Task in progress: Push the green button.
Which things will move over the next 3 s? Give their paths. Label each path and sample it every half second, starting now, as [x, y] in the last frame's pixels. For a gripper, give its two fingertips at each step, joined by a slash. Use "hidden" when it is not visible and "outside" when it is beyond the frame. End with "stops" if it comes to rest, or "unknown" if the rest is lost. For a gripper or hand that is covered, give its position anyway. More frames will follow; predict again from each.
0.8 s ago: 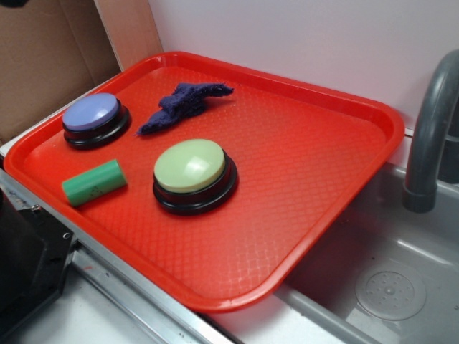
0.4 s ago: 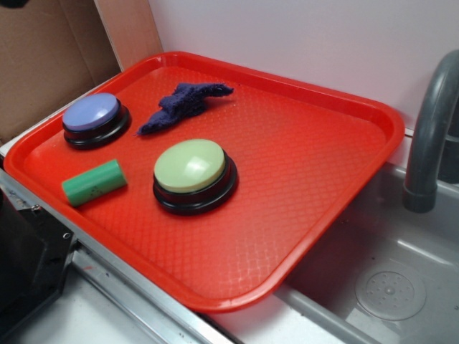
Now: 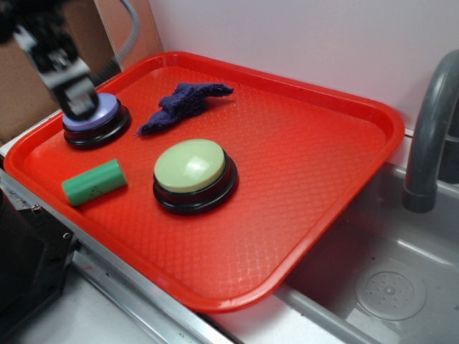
robot's right gripper: [68, 85]/[91, 113] [172, 146]/[189, 179] [201, 150]/[221, 181] [155, 109]/[173, 146] [119, 88]/[139, 117] [101, 80]/[121, 108] [84, 76]/[105, 102]

